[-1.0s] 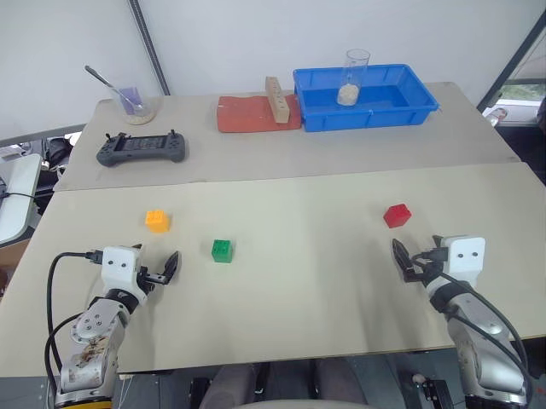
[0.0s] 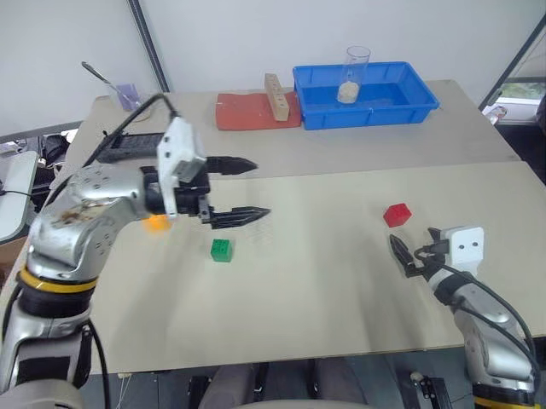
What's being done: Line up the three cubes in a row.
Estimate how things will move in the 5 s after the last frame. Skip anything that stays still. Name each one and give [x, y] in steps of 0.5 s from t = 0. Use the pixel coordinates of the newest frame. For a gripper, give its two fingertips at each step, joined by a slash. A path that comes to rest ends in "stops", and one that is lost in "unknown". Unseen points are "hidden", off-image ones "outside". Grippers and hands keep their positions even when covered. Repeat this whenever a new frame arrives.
red cube: [397, 216] [397, 216] [384, 215] [342, 221] [343, 251] [343, 247] [344, 243] [346, 242] [350, 243] [355, 243] [355, 244]
green cube: [222, 251] [222, 251] [221, 251] [219, 251] [221, 251] [219, 251] [217, 251] [218, 250] [220, 246] [222, 242] [260, 226]
left gripper: [271, 210]/[258, 166] [296, 227]/[291, 179] [297, 234]/[292, 185] [279, 252]/[276, 204] [266, 274]/[258, 227] [257, 267]/[245, 225] [248, 261]/[231, 222] [236, 250]/[210, 224] [234, 248]/[212, 230] [232, 245]/[213, 237] [265, 235]/[254, 221]
right gripper: [391, 234]/[428, 228] [381, 217]/[415, 211] [379, 214]/[393, 207] [339, 224]/[345, 209] [342, 256]/[341, 237] [348, 253]/[346, 227] [354, 249]/[352, 217] [338, 239]/[339, 202] [325, 243]/[326, 203] [313, 246]/[314, 204] [330, 250]/[334, 209]

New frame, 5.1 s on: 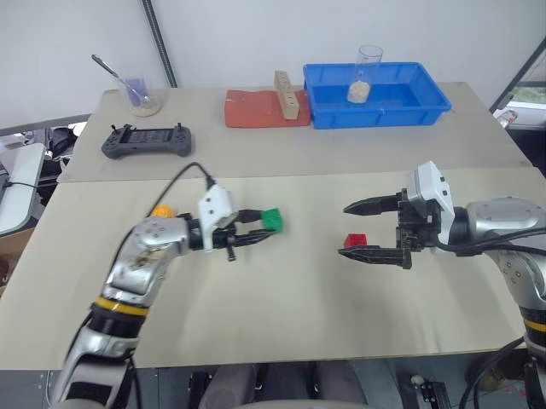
green cube: [272, 221] [313, 247] [323, 246] [318, 247] stops
orange cube: [163, 216] [161, 216] [163, 216] [156, 218] [161, 216] [161, 216] [201, 227] [250, 239] [284, 251] stops
left gripper: [276, 232]/[268, 215] [315, 257]/[310, 240] [325, 256]/[320, 239] [305, 243]/[298, 206] [184, 215]/[143, 204] [175, 216]/[142, 220] [215, 233]/[190, 228] [257, 248]/[245, 235] [286, 262]/[282, 242] [285, 257]/[281, 232] [254, 245]/[249, 209]
right gripper: [337, 251]/[343, 210] [347, 256]/[356, 217] [348, 256]/[357, 217] [341, 247]/[351, 208] [283, 218]/[290, 178] [264, 199]/[275, 159] [285, 215]/[296, 176] [311, 235]/[322, 196] [329, 246]/[340, 207] [334, 246]/[347, 207] [350, 251]/[364, 213]

